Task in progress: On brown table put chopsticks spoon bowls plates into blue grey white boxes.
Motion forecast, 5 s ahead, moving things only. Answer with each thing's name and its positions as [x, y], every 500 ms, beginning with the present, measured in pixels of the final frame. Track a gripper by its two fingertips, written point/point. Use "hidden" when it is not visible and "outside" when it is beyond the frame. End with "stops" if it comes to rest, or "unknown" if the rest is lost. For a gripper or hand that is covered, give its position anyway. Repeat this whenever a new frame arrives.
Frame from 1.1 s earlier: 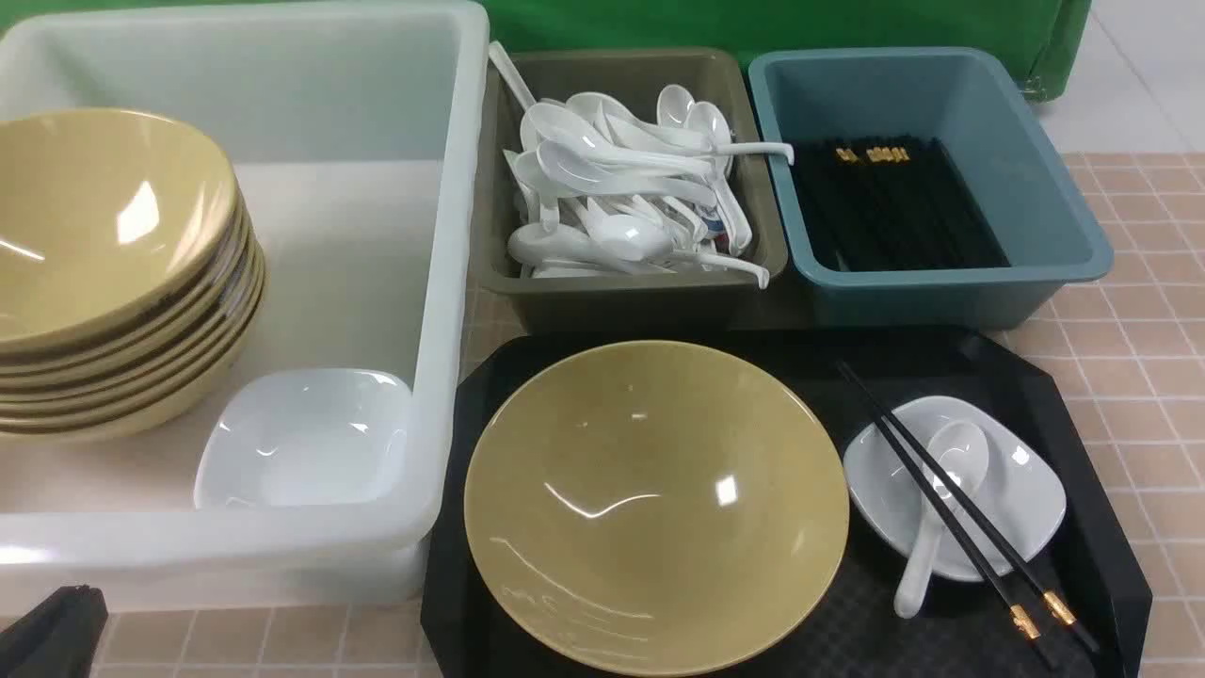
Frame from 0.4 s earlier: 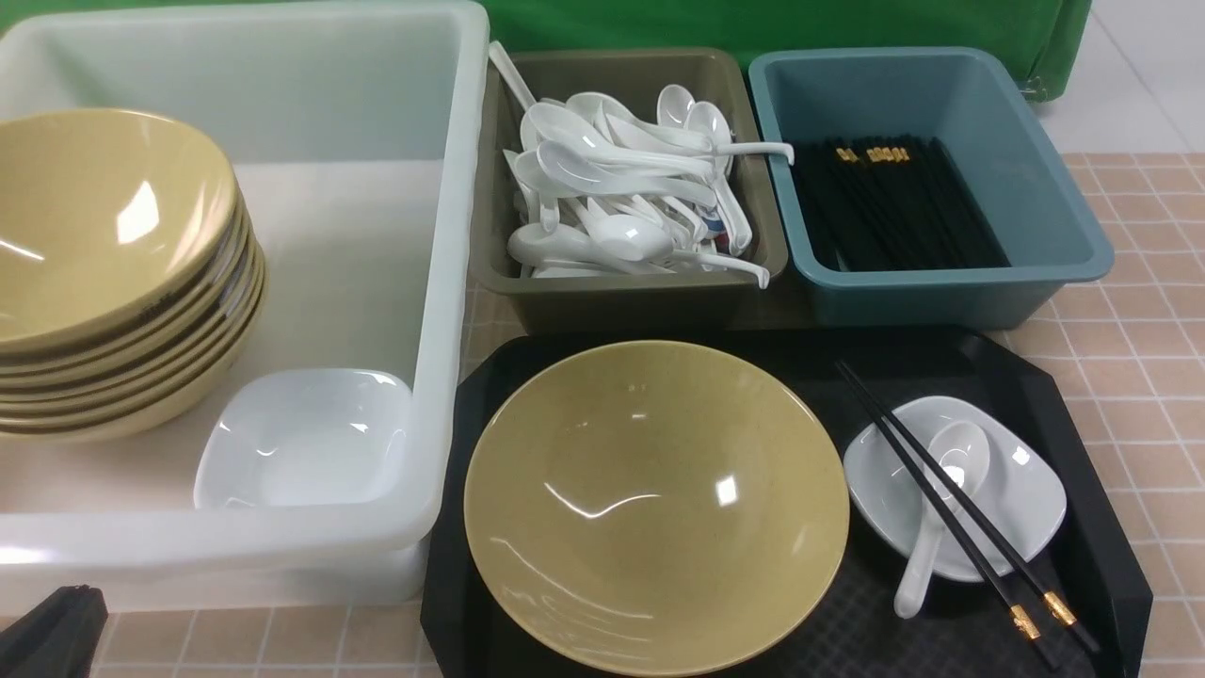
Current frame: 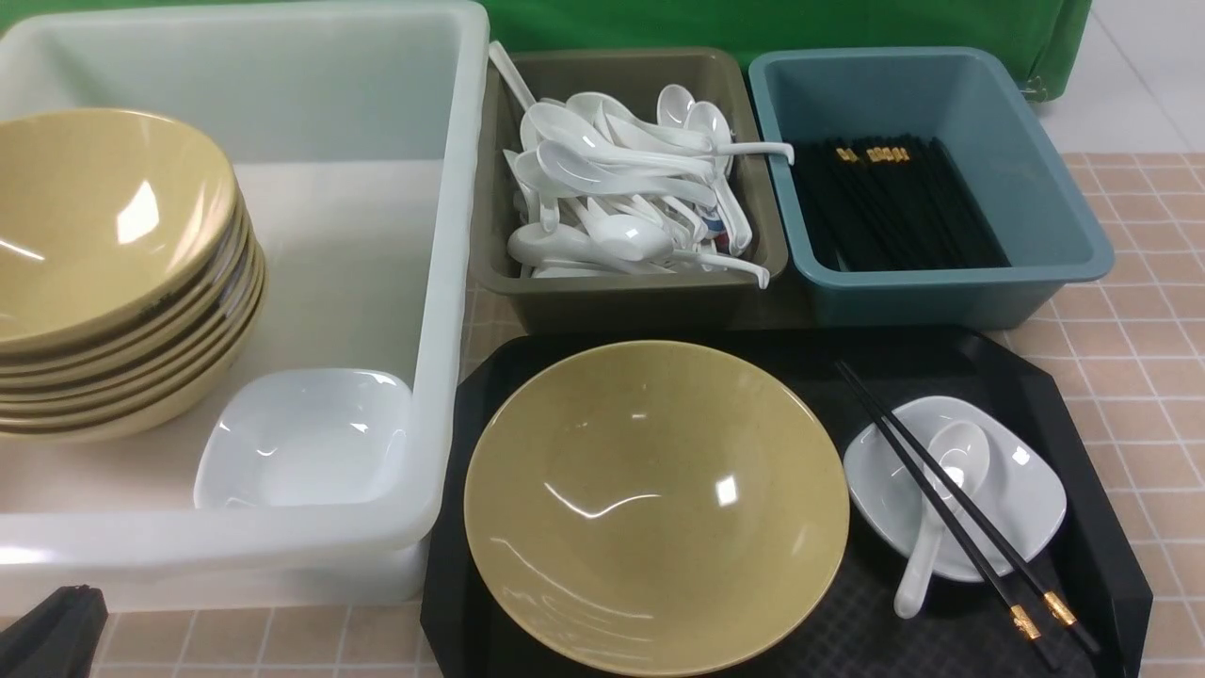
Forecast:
black chopstick with gold band: [968, 507] [968, 507] [968, 507] [968, 507] [968, 507] [968, 507] [968, 507] [968, 507] [970, 507] [972, 445] [960, 216]
black chopstick with gold band: [951, 524] [951, 524] [951, 524] [951, 524] [951, 524] [951, 524] [951, 524] [951, 524] [958, 520] [966, 451] [954, 221]
robot's left gripper: [92, 607]/[93, 607] [92, 607]/[93, 607] [103, 599]/[103, 599] [32, 513]/[32, 513] [5, 438]/[6, 438] [193, 411]/[193, 411] [560, 468]/[560, 469] [578, 491]/[578, 491] [579, 486]/[580, 486] [557, 469]/[557, 469] [575, 284]/[575, 284]
robot's right gripper: outside outside outside outside outside outside [1018, 456]/[1039, 442] [917, 516]/[983, 481] [933, 507]/[966, 490] [949, 488]/[967, 479] [919, 147]/[940, 138]

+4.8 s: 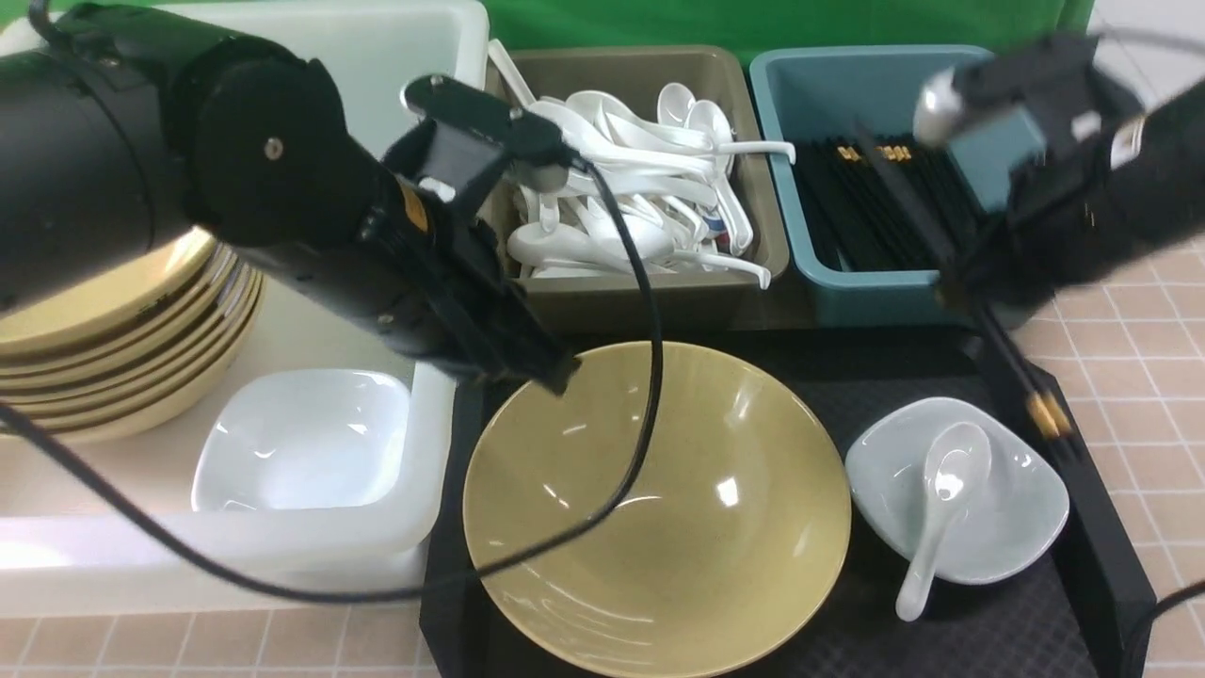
black chopstick with gold band: [968, 288] [945, 72] [936, 203] stops
black chopstick with gold band: [962, 294] [938, 75] [926, 205] stops
white soup spoon: [941, 512] [947, 514] [947, 514] [947, 514] [943, 514] [940, 518] [952, 522] [940, 389] [805, 116] [621, 166] [621, 166]
small white dish: [955, 490] [962, 492] [962, 492] [962, 492] [958, 492] [953, 488] [926, 480] [915, 476] stops
robot's left gripper: [522, 358]/[522, 358] [657, 74]/[657, 74] [641, 141]/[641, 141] [592, 259]/[592, 259] [672, 315]/[673, 315] [688, 303]/[688, 303] [676, 302]/[676, 302] [539, 242]/[539, 242] [525, 194]/[525, 194] [511, 269]/[511, 269] [573, 280]/[585, 290]
robot's right gripper: [944, 295]/[964, 284] [915, 37]/[936, 33] [891, 149]/[938, 142] [927, 278]/[985, 258] [932, 524]/[999, 508] [902, 518]/[968, 511] [924, 503]/[936, 500] [935, 405]/[945, 401] [766, 46]/[776, 44] [658, 38]/[726, 18] [801, 134]/[831, 113]

